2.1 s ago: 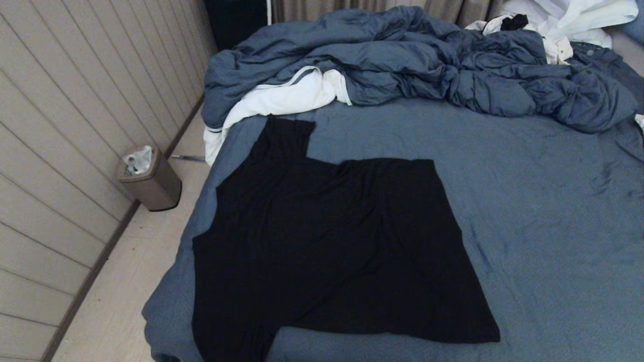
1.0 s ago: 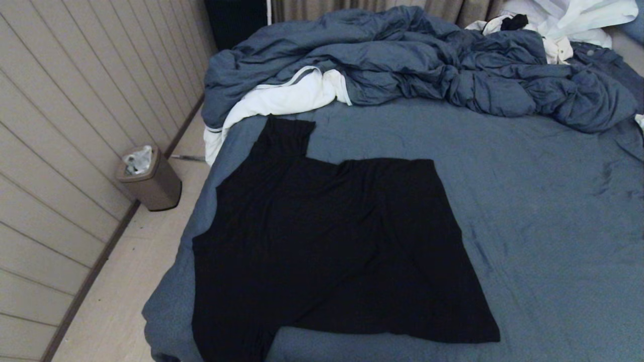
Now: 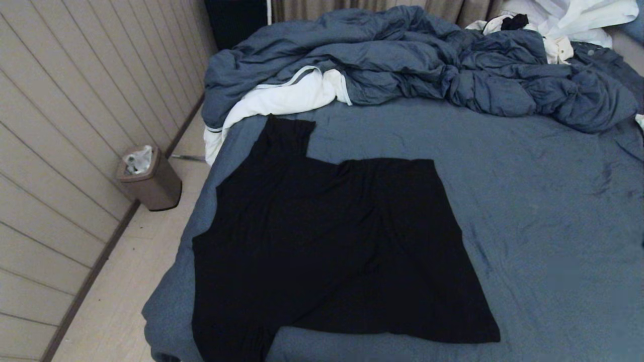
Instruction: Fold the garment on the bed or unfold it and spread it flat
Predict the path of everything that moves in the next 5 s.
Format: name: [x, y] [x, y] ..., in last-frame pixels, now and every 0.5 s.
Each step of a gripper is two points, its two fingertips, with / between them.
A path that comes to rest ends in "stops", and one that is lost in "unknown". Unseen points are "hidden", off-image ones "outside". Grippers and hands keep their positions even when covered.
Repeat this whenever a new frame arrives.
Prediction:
robot's left gripper: outside [130, 295]/[131, 295] [168, 316]/[169, 315] [175, 308]/[176, 308] [178, 304]/[178, 304] [178, 303]/[179, 303] [179, 303]/[180, 303] [178, 312]/[179, 311] [174, 318]/[174, 318] [179, 310]/[179, 310] [183, 312]/[184, 312]
robot's right gripper: [641, 243]/[643, 243] [540, 297]/[542, 297] [517, 339]/[529, 342] [493, 346]/[527, 353] [476, 343]/[516, 349] [471, 337]/[497, 341] [483, 336]/[484, 336] [484, 333]/[486, 333] [488, 325]/[489, 325] [487, 319]/[489, 319] [481, 313]/[483, 313]

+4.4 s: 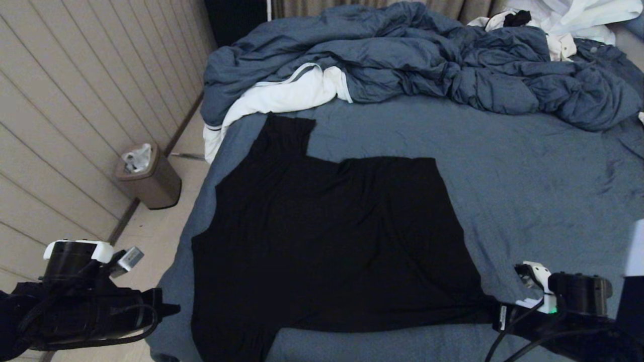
robot's left gripper: [178, 310]/[179, 310] [183, 310]/[184, 310] [185, 312]/[186, 312] [174, 315]/[196, 307] [167, 327]/[201, 317] [175, 322]/[210, 316] [188, 322]/[224, 318] [201, 317]/[230, 314] [211, 321]/[213, 321] [206, 333]/[207, 333] [197, 355]/[198, 355]
robot's right gripper: [488, 318]/[489, 318] [482, 314]/[483, 314] [479, 317]/[480, 317] [478, 324]/[480, 324] [479, 325]/[480, 325] [484, 325]/[485, 325] [481, 317]/[482, 317] [480, 316]/[481, 317] [480, 317]/[481, 317] [480, 318]/[482, 318] [491, 334]/[492, 335]

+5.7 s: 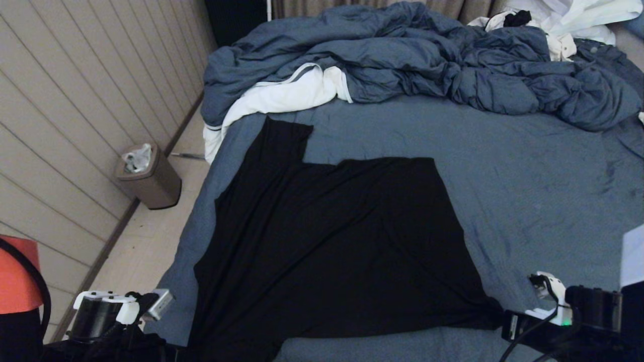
black T-shirt: [328, 251] [324, 246] [315, 232] [314, 226] stops
robot's left gripper: [199, 354]/[200, 354] [208, 317]/[209, 317] [203, 273]/[204, 273] [200, 246]/[200, 246] [206, 237]/[206, 237] [210, 237]/[211, 237] [199, 228]/[219, 218] [195, 223]/[222, 208] [253, 242]/[255, 242] [276, 257]/[277, 257] [276, 252]/[277, 252]
robot's right gripper: [489, 327]/[490, 327] [478, 294]/[480, 294] [477, 257]/[478, 257] [469, 236]/[470, 236] [460, 228]/[461, 228] [452, 229]/[455, 230] [445, 223]/[464, 226] [450, 218]/[466, 223] [421, 242]/[422, 242] [384, 250]/[385, 250] [374, 251]/[375, 251]

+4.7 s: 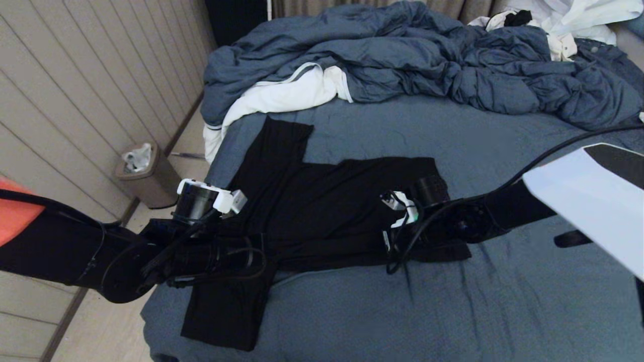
robot's left gripper: [276, 254]/[277, 254] [275, 253]/[276, 253] [275, 255]/[276, 255] [274, 254]/[274, 254] [274, 254]/[275, 253] [275, 255]/[275, 255] [276, 257]/[276, 256] [302, 253]/[303, 253] [325, 252]/[326, 252] stops
robot's right gripper: [375, 250]/[376, 250] [375, 250]/[375, 249] [390, 250]/[391, 250] [389, 254]/[390, 254] [379, 244]/[380, 244] [370, 213]/[371, 213] [371, 208]/[372, 208] [405, 230]/[406, 230] [439, 239]/[440, 239] [436, 239]/[437, 239] [437, 215]/[438, 216]

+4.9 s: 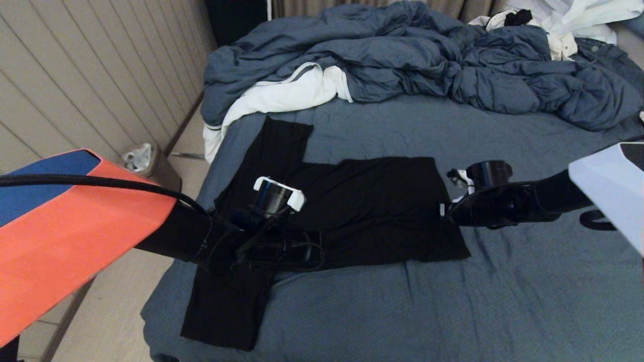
robot's left gripper: [327, 252]/[328, 252] [328, 252]/[329, 252] [327, 253]/[328, 253] [312, 245]/[313, 245] [301, 238]/[301, 238] [294, 224]/[295, 224] [276, 257]/[276, 257] [248, 281]/[255, 281] [227, 289]/[256, 295] [221, 293]/[257, 300] [222, 279]/[265, 288]
robot's right gripper: [438, 220]/[439, 220] [436, 195]/[437, 195] [421, 191]/[422, 191] [387, 215]/[389, 216] [380, 227]/[381, 227] stops

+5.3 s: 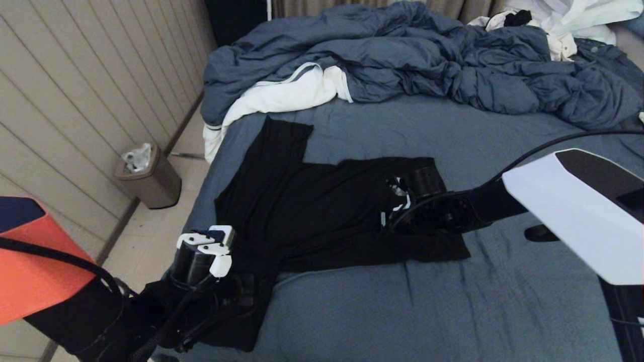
black T-shirt: [314, 223] [314, 223] [314, 223] [314, 223] [314, 223] [314, 223] [315, 221] [319, 216] [324, 211] [327, 208] [328, 207]
robot's left gripper: [229, 272]/[274, 275] [225, 295]/[274, 293] [221, 304]/[271, 304] [232, 302]/[277, 309] [233, 305]/[276, 312] [238, 307]/[266, 311] [245, 303]/[246, 303] [232, 263]/[234, 263] [234, 223]/[235, 223] [245, 206]/[246, 207] [248, 207]/[250, 209]

